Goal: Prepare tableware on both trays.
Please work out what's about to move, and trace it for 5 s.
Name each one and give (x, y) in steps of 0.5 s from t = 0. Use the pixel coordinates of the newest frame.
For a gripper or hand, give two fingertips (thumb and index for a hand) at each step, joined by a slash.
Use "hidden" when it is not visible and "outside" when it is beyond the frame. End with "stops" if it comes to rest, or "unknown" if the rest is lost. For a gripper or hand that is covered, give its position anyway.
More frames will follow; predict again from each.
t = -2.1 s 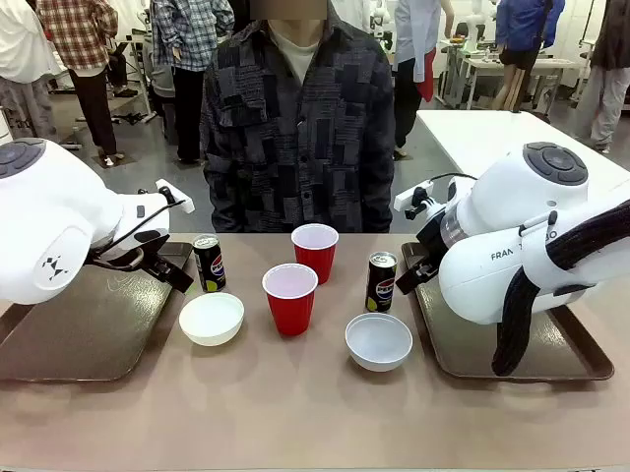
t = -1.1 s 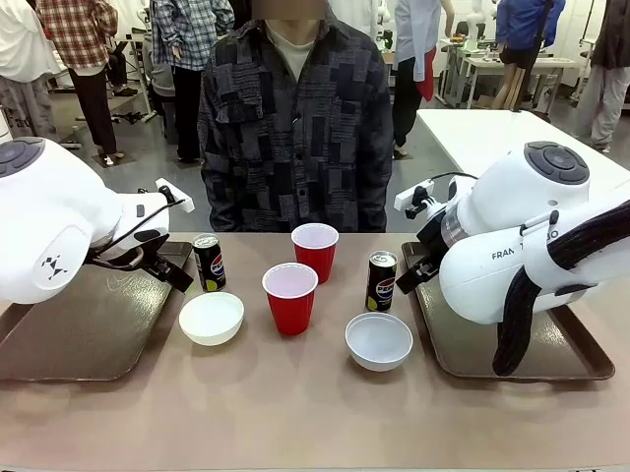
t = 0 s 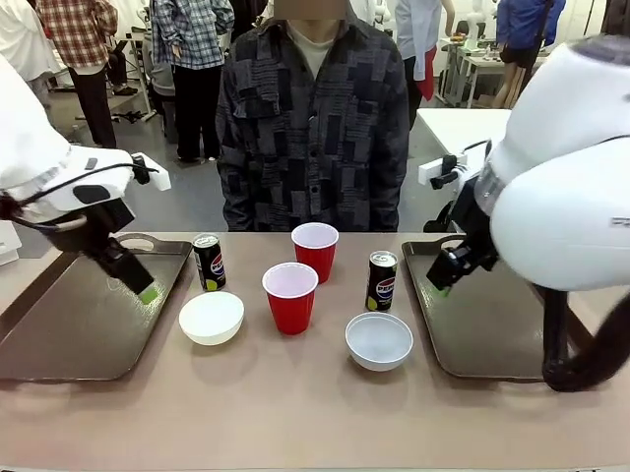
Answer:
red plastic cup: (315, 253) (315, 253) (315, 253) (315, 253) (315, 253) (315, 253) (315, 253) (315, 253) (306, 198) (296, 143) (307, 111)
hand on the right: outside outside outside outside outside outside outside (355, 217)/(359, 224) (341, 175)/(325, 186) (327, 132)/(290, 148) (330, 110)/(285, 127)
robot's left gripper: (153, 303)/(122, 276) (129, 294)/(94, 266) (128, 289)/(94, 267) (60, 211)/(50, 235) outside outside outside outside outside (29, 224)/outside (120, 261)/(68, 261)
robot's right gripper: (485, 269)/(440, 292) (533, 275)/(480, 299) (533, 281)/(479, 296) (611, 242)/(586, 207) outside outside outside stops

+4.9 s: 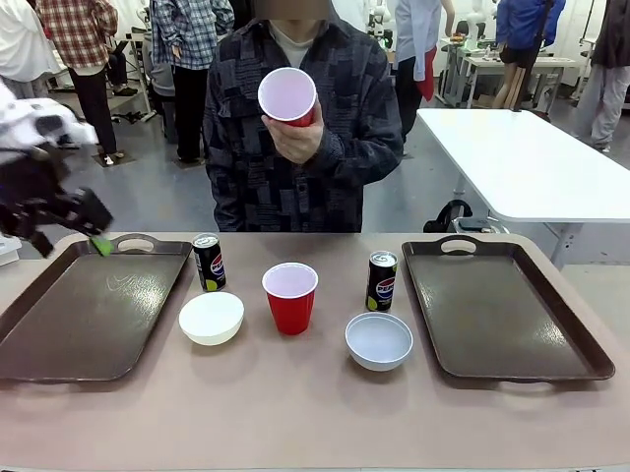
red plastic cup: (288, 99) (383, 157) (478, 216) (516, 242) (516, 248) (516, 254) stops
white bowl: (212, 319) (212, 319) (212, 319) (212, 319) (213, 319) (214, 319) (217, 315) (192, 279) (112, 264) (99, 270) (85, 276)
hand on the left: outside outside outside outside outside outside outside outside (240, 203)/(233, 211) (237, 220)/(224, 229) (233, 238)/(216, 246)
hand on the right: (316, 98)/(263, 117) (388, 156)/(375, 168) (460, 213)/(487, 219) outside outside outside outside outside outside outside outside
robot's left gripper: (103, 251)/(49, 253) (175, 295)/(127, 290) (201, 306)/(155, 301) (201, 307)/(155, 302) (200, 324)/(189, 322) (199, 326)/(198, 326) (198, 317)/(196, 317) (175, 289)/(173, 288) (97, 268)/(95, 268) (39, 272)/(37, 272) (42, 273)/(39, 273)

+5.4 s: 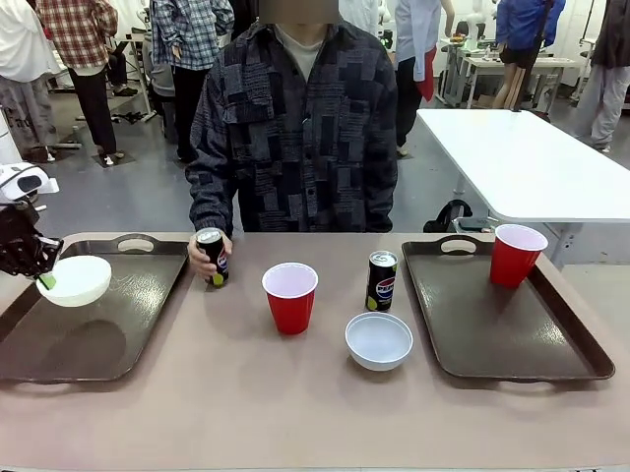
black Pepsi can: (213, 258) (147, 241) (123, 264) stops
white bowl: (74, 281) (73, 285) (36, 310) (48, 314) (74, 319) stops
hand on the left: (230, 252)/(209, 260) (162, 238)/(138, 242) (138, 262)/(110, 266) (102, 221)/(97, 220) outside outside outside outside outside outside outside
hand on the right: outside outside outside outside outside outside outside outside outside (352, 224)/(366, 236) (361, 264)/(395, 274)
robot's left gripper: (53, 288)/(51, 288) (51, 293)/(48, 293) (11, 316)/(8, 316) (23, 317)/(20, 317) (55, 325)/(52, 325) (67, 323)/(45, 323) (77, 315)/(30, 315) (75, 305)/(25, 302) (68, 301)/(15, 297) (68, 285)/(21, 291) (3, 227)/outside

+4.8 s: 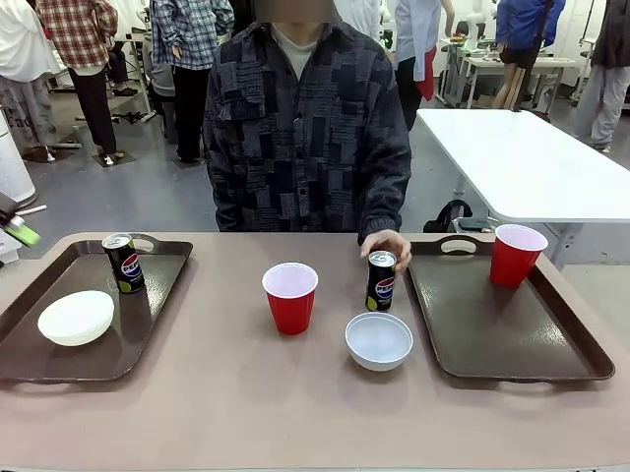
black Pepsi can: (381, 281) (379, 278) (323, 168) (311, 126) (364, 185) (417, 245) (433, 258) (449, 270) (462, 280) hidden hidden
hand on the right: (362, 256)/(399, 266) (359, 277)/(389, 285) (326, 167)/(314, 176) (321, 123)/(294, 132) (360, 178)/(355, 188) (398, 234)/(415, 244) outside outside outside outside outside
robot's left gripper: (35, 246)/(4, 272) outside outside outside stops
robot's right gripper: outside outside/(619, 291) (553, 317)/(494, 290) (536, 320)/(479, 294) (512, 304)/(457, 285) (479, 304)/(428, 293) (591, 322)/(525, 302) (598, 325)/(531, 300) (496, 313)/(439, 298) (444, 342)/(394, 332) (434, 351)/(383, 344)

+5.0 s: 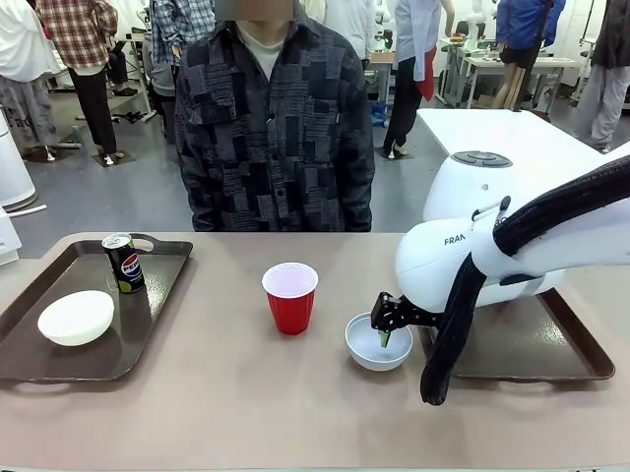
red plastic cup: (290, 297) (290, 297) (290, 297) (289, 284) (286, 251) (283, 218) (277, 190) (269, 170) (242, 171) (180, 223) (155, 247)
pale blue-grey bowl: (379, 341) (379, 341) (377, 341) (392, 337) (436, 326) (479, 315) (513, 306) (532, 300) (547, 299) (539, 306) (527, 306)
hand on the left: outside outside outside (259, 203)/(255, 218) (275, 205)/(261, 222) (292, 207)/(266, 226) (296, 199)/(268, 219) (282, 175)/(265, 195) (251, 169)/(235, 190) (197, 217)/(167, 233) (179, 243)/(146, 252)
robot's right gripper: (434, 351)/(383, 344) (421, 354)/(385, 351) (405, 356)/(392, 355) (401, 355)/(398, 355) (404, 354)/(402, 354) (475, 326)/(472, 326) (564, 308)/(561, 307) (580, 301)/(578, 300) (577, 304)/(574, 303) (569, 315)/(566, 314) (552, 313)/(549, 313)

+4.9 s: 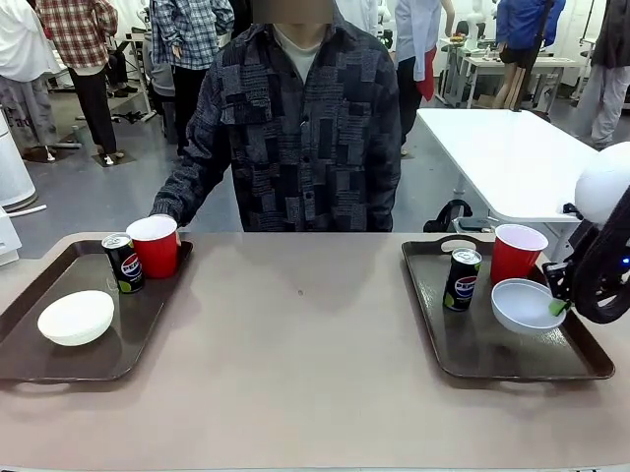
pale blue-grey bowl: (529, 306) (521, 308) (514, 311) stops
robot's right gripper: (555, 313)/(553, 312) (542, 322)/(538, 321) (563, 325)/(517, 312) (569, 318)/(526, 305) (587, 300)/(533, 286) (590, 301)/(535, 287) (590, 301)/(535, 287) (591, 298)/(537, 281) outside/(604, 235) (623, 255)/(617, 208) (628, 269)/outside

